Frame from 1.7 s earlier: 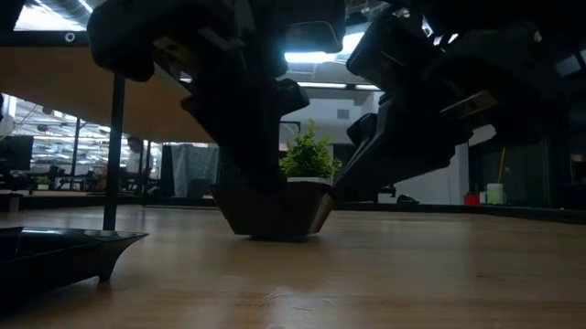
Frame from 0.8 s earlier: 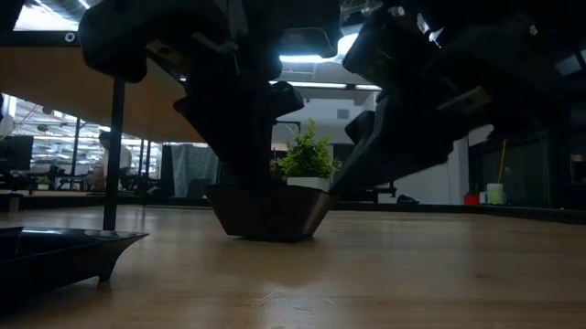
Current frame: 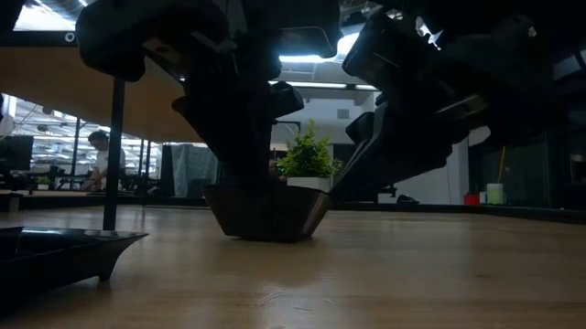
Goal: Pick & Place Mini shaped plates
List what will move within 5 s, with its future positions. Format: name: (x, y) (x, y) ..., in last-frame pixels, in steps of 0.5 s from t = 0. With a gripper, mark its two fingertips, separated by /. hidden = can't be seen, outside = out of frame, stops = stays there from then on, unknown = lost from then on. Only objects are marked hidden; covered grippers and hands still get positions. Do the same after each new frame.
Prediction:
black hexagonal mini plate: (267, 211) (269, 206) (271, 201) (274, 193) (284, 172) (273, 182) (264, 190) (268, 178) (272, 167) (276, 158) (276, 160)
black hexagonal mini plate: (267, 213) (269, 208) (271, 204) (274, 196) (284, 175) (273, 185) (264, 192) (268, 181) (272, 170) (276, 161) (275, 170)
robot's left gripper: (259, 197)/(259, 197) (260, 197)/(260, 197) (265, 197)/(264, 197) (277, 175)/(277, 175) (284, 158)/(284, 158) (260, 167)/(260, 167) (246, 173)/(246, 173) (248, 172)/(248, 172) (273, 136)/(273, 136) (262, 138)/(262, 138) (259, 139)/(259, 139)
robot's right gripper: (332, 197)/(331, 197) (327, 195)/(326, 195) (323, 202)/(322, 202) (320, 210)/(320, 210) (316, 203)/(315, 203) (333, 164)/(333, 164) (332, 152)/(326, 150) (334, 153)/(321, 148) (334, 155)/(324, 152) (334, 156)/(325, 152) (331, 154)/(330, 154)

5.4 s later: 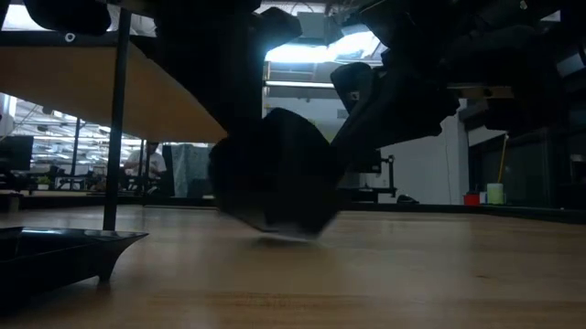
black hexagonal mini plate: (279, 160) (278, 159) (285, 132) (288, 118) (285, 115) (281, 111) (276, 104) (271, 97) (257, 76) (242, 52) (226, 27)
black hexagonal mini plate: (273, 197) (276, 217) stops
robot's left gripper: (254, 141)/(247, 143) (249, 130)/(224, 135) (246, 86)/(220, 86) (256, 88)/(234, 88) (239, 75)/(213, 74) (255, 79)/(234, 81) (258, 93)/(245, 91) (242, 88)/(242, 88) (217, 92)/(217, 92) outside outside
robot's right gripper: (332, 152)/(332, 151) (332, 151)/(332, 151) (327, 113)/(327, 113) (328, 107)/(328, 107) (328, 107)/(328, 107) (328, 107)/(328, 107) (324, 100)/(324, 100) (320, 93)/(319, 93) (346, 59)/(337, 66) (370, 30)/(357, 45) (365, 35)/(356, 46)

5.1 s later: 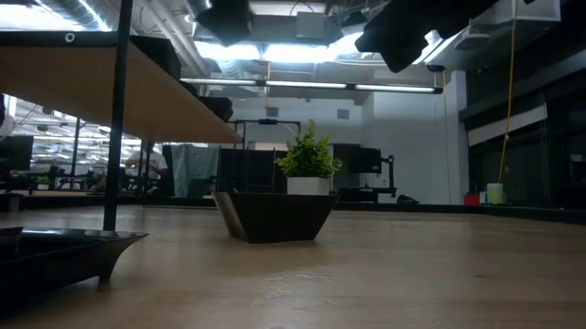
black hexagonal mini plate: (223, 22) (208, 57) (209, 84) (209, 100) (209, 106) stops
robot's left gripper: (229, 14)/(229, 14) (214, 53)/(214, 53) (209, 79)/(209, 79) (210, 96)/(210, 96) (204, 96)/(203, 96) (200, 64)/(198, 63) outside outside outside outside outside
robot's right gripper: (364, 35)/(356, 46) (362, 45)/(355, 54) (351, 88)/(346, 94) (343, 79)/(338, 85) stops

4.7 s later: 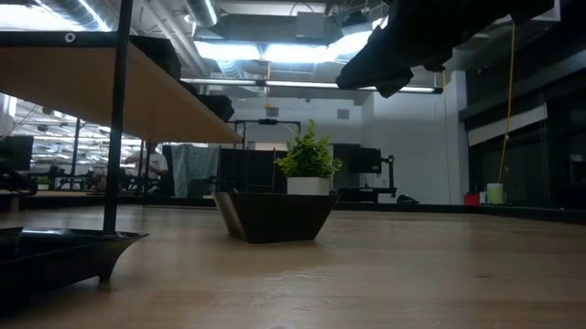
robot's left gripper: outside outside outside outside outside outside outside outside outside (200, 16)/(200, 16) (202, 64)/(202, 64)

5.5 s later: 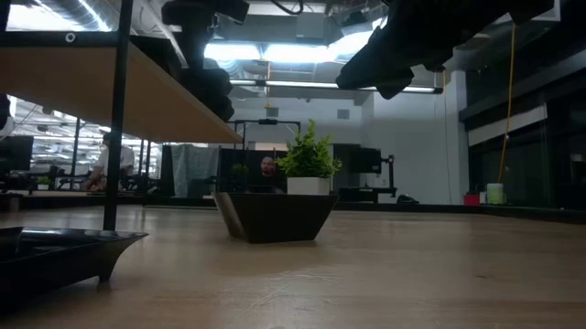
black hexagonal mini plate: (276, 217) (276, 217) (276, 217) (276, 217) (276, 217) (276, 217) (273, 214) (271, 211) (265, 192) (241, 108) (207, 31)
small black dish: (205, 86) (206, 93) (206, 99) (207, 102) (207, 105) stops
robot's left gripper: (198, 80)/(198, 80) (208, 84)/(208, 84) (201, 92)/(200, 92) (199, 82)/(197, 82) (188, 49)/(187, 46) outside outside outside outside outside outside
robot's right gripper: (343, 76)/(338, 84) (343, 76)/(338, 84) (343, 76)/(338, 84) (343, 76)/(338, 84) (343, 76)/(338, 84) (358, 66)/(349, 74) (334, 106)/(322, 107) (307, 188)/(299, 183) (305, 210)/(302, 206) (290, 115)/(289, 115) outside

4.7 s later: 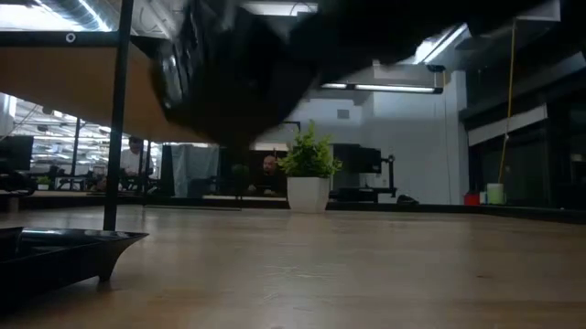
black hexagonal mini plate: (232, 75) (190, 2) hidden hidden hidden hidden hidden hidden (223, 4) (213, 41) (218, 71)
robot's left gripper: outside outside outside outside outside outside outside outside (216, 1)/(216, 1) (210, 43)/(210, 43) (210, 70)/(209, 70)
robot's right gripper: (285, 61)/(285, 61) outside outside outside outside outside outside outside outside outside outside

